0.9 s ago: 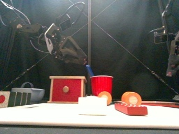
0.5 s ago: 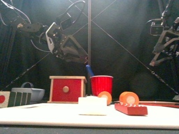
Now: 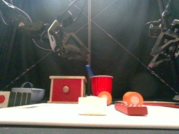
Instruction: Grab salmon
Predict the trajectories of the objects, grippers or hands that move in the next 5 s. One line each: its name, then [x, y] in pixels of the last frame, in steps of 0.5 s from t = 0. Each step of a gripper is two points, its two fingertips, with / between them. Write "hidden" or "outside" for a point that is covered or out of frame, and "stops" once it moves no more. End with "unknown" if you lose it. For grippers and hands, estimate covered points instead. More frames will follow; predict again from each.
orange toy carrot piece: [133, 99] [128, 99] [130, 99] [131, 99] [132, 99] [130, 99] stops
left gripper: [88, 60]/[89, 55] [88, 60]/[89, 55] [88, 60]/[89, 55] [88, 60]/[89, 55] [87, 61]/[88, 56] [83, 66]/[84, 63] [79, 67]/[80, 65] [76, 68]/[77, 66] [73, 69]/[74, 67] [71, 69]/[73, 67] [70, 69]/[71, 67]
right gripper: [150, 66]/[152, 55] [150, 67]/[152, 55] [155, 68]/[158, 52] [158, 68]/[159, 49] [157, 72]/[150, 49] [143, 74]/[133, 50] [138, 70]/[127, 49] [133, 66]/[121, 49] [131, 68]/[115, 55] [134, 82]/[111, 72] [138, 96]/[106, 89]

